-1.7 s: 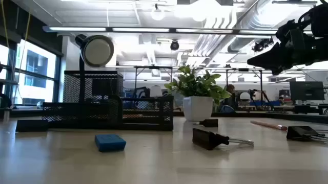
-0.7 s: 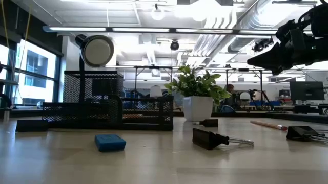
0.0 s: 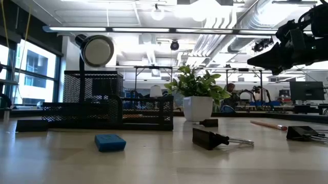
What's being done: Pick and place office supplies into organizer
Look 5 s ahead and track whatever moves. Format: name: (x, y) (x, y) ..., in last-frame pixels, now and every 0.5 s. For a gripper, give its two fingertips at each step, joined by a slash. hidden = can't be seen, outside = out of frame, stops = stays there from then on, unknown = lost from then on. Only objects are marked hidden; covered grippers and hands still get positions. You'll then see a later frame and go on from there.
robot's left gripper: outside outside outside outside outside outside outside outside (124, 9)/(123, 4) (113, 10)/(111, 5) (116, 41)/(116, 39)
robot's right gripper: (247, 64)/(247, 64) (247, 64)/(247, 64) (247, 64)/(247, 64) (247, 64)/(247, 64) (247, 64)/(247, 64) (247, 64)/(247, 64) (246, 61)/(246, 61) (246, 46)/(246, 46) (247, 55)/(247, 55) (246, 46)/(247, 47) (228, 45)/(229, 46)

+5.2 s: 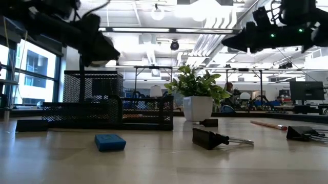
robot's left gripper: (118, 54)/(120, 50) (111, 85)/(114, 86) (99, 97)/(102, 97) (99, 99)/(100, 99) (102, 103)/(104, 104) (105, 110)/(108, 111) (110, 112)/(112, 112) (107, 105)/(109, 107) (109, 110)/(111, 111) (109, 113)/(109, 113) (111, 109)/(111, 109)
robot's right gripper: (220, 42)/(222, 43) (213, 17)/(213, 19) (213, 16)/(212, 19) (213, 16)/(212, 20) (214, 11)/(212, 16) (214, 9)/(212, 14) (213, 16)/(212, 21) (214, 21)/(213, 25) (214, 21)/(213, 26) (214, 22)/(213, 26) (213, 19)/(212, 23)

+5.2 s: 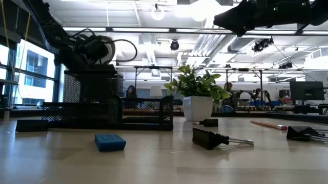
orange pencil: (128, 116) (128, 116) (128, 116) (128, 116) (128, 116) (134, 114) (142, 80) (145, 43) (143, 30) (141, 28) (138, 27)
robot's left gripper: (115, 101)/(115, 101) (117, 87)/(117, 87) (115, 99)/(115, 98) (118, 112)/(120, 113) (119, 117)/(119, 117) (127, 110)/(127, 110) (137, 77)/(137, 77) (136, 30)/(136, 30) (136, 28)/(136, 28) (133, 22)/(133, 22) (121, 14)/(121, 14)
robot's right gripper: (213, 19)/(212, 23) (214, 15)/(212, 19) (214, 14)/(213, 19) (214, 14)/(213, 19) (214, 15)/(213, 19) (214, 19)/(213, 24) (212, 27)/(211, 32) (186, 17)/(186, 23) (149, 8)/(151, 20) (141, 9)/(141, 10) (134, 1)/(134, 2)

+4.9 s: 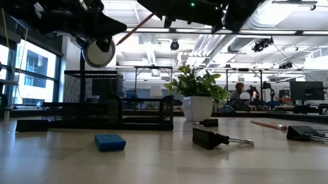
orange pencil: (139, 27) (130, 42) (120, 62) (110, 81) (108, 85) stops
robot's left gripper: (126, 19)/(126, 19) (99, 7)/(99, 7) (96, 31)/(96, 31) (95, 47)/(95, 47) (87, 74)/(89, 73) (87, 102)/(91, 101) (88, 110)/(92, 109) (90, 111)/(94, 110) (90, 112)/(93, 111) (94, 109)/(97, 108) (94, 85)/(97, 84)
robot's right gripper: outside (105, 9)/(105, 10) (88, 29)/(88, 29) (90, 34)/(91, 37) outside outside/(130, 3) outside/(127, 0) outside/(129, 2) outside/(132, 7) (137, 3)/(135, 10) (149, 51)/(149, 52)

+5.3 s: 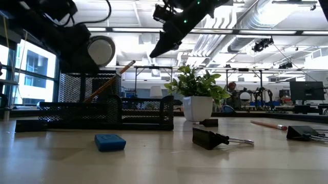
black pen: hidden hidden hidden hidden hidden hidden hidden hidden hidden (137, 39) (122, 29)
robot's left gripper: (96, 67)/(98, 64) (98, 56)/(98, 53) (99, 55)/(99, 51) (105, 42)/(105, 37) (108, 34)/(108, 30) (108, 35)/(107, 30) (106, 39)/(106, 34) (106, 38)/(106, 33) (101, 33)/(101, 27) (102, 30)/(101, 25) (100, 26)/(99, 20)
robot's right gripper: (149, 58)/(150, 58) (147, 83)/(146, 83) (149, 98)/(146, 97) (149, 106)/(146, 104) (143, 105)/(141, 103) (142, 120)/(140, 119) (146, 121)/(144, 120) (150, 115)/(150, 115) (147, 74)/(147, 73) (134, 40)/(134, 40) (119, 29)/(118, 29)

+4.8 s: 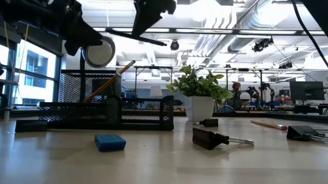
orange pencil: (105, 85) (105, 85) (105, 85) (105, 85) (105, 85) (106, 85) (107, 85) (116, 84) (125, 83) (132, 84) (132, 84)
black pen: (136, 37) (116, 42) (109, 57) (106, 65) (109, 67) (102, 84) (100, 88) (107, 90) (114, 91) (125, 91) (125, 91)
black mesh desk organizer: (105, 104) (105, 104) (105, 104) (105, 104) (105, 104) (106, 104) (107, 104) (113, 104) (120, 105) (130, 105) (130, 105)
robot's left gripper: (101, 36)/(102, 31) (88, 2)/outside outside outside outside (85, 17)/(82, 10) (92, 21)/(90, 15) (92, 21)/(89, 14) (92, 31)/(91, 25) stops
robot's right gripper: (133, 38)/(132, 37) (113, 46)/(113, 46) (102, 60)/(103, 60) (104, 66)/(104, 67) (104, 67)/(104, 68) (105, 78)/(105, 78) (103, 78)/(104, 78) (101, 52)/(101, 52) (150, 63)/(150, 63) (137, 48)/(137, 48) (160, 45)/(160, 45)

